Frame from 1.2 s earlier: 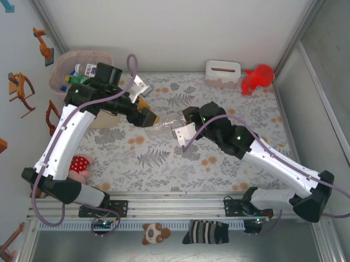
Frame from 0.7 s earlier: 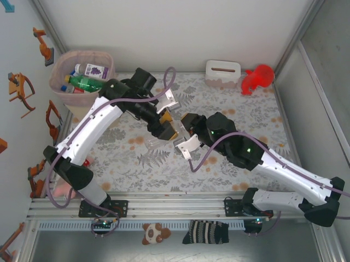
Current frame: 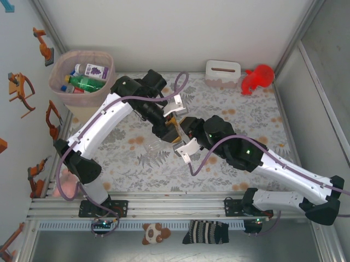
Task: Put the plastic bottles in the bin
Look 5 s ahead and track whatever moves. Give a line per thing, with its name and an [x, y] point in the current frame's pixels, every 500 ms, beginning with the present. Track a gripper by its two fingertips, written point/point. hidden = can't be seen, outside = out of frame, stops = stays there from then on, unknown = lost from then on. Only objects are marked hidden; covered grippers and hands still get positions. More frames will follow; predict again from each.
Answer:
clear plastic bottle: [164, 140] [145, 119] [99, 85] [62, 66] [59, 69] [60, 72] [61, 74] [61, 76] [63, 76] stops
robot's left gripper: [179, 131]/[179, 140] [161, 111]/[165, 122] [95, 65]/[108, 71] [48, 47]/[64, 48] [41, 53]/[56, 53] [46, 62]/[60, 62] [47, 63]/[63, 63] [41, 57]/[62, 57] [59, 70]/[67, 69] [56, 64]/[66, 64] [73, 75]/[84, 75]
robot's right gripper: [184, 127]/[181, 122] [191, 130]/[190, 110] [180, 122]/[192, 103] [169, 125]/[184, 111] [171, 122]/[186, 109] [171, 122]/[185, 109] [171, 122]/[186, 109] [171, 122]/[185, 109] [171, 122]/[185, 109] [174, 122]/[189, 109] [199, 111]/[218, 102]

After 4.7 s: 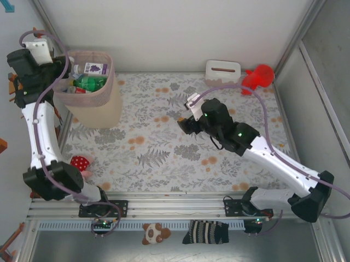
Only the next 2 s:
robot's left gripper: [56, 58]/[67, 58] [82, 98]/[98, 97] [82, 131]/[103, 126] [90, 128]/[108, 125] [101, 122]/[119, 122]
robot's right gripper: [181, 118]/[197, 106] [212, 114]/[234, 108] [232, 127]/[253, 127] [238, 127]/[258, 129] [236, 123]/[255, 124]

